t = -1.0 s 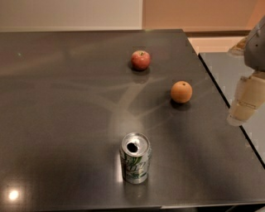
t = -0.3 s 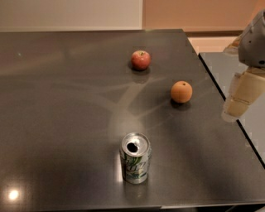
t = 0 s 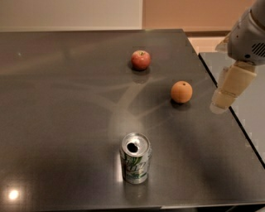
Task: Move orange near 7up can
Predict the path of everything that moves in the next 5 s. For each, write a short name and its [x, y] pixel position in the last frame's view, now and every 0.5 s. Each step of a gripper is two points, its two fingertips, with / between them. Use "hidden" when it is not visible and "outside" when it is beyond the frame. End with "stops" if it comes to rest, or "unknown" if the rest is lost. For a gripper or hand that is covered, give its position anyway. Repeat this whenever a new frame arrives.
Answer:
orange: [181, 92] [181, 92] [181, 92] [181, 92] [181, 92] [181, 92] [181, 92] [182, 94] [182, 94] [182, 100] [182, 112]
robot gripper: [216, 111]/[216, 49] [203, 103]/[208, 49] [194, 99]/[201, 53] [189, 101]/[197, 58] [184, 104]/[193, 63] [180, 107]/[188, 68] [177, 108]/[183, 75] [179, 104]/[182, 83] [180, 102]/[181, 83] [182, 110]/[178, 89] [184, 124]/[175, 100]

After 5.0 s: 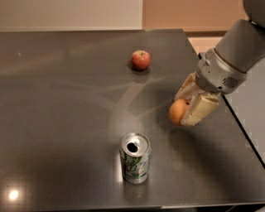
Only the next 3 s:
orange: [182, 112] [177, 127] [171, 138] [167, 141] [164, 144] [160, 144] [157, 144]
robot gripper: [184, 124]/[175, 100] [180, 139]/[168, 114] [175, 150]/[161, 125] [172, 153]/[157, 128] [169, 157]/[153, 132] [175, 163]/[150, 122] [181, 170]/[147, 113]

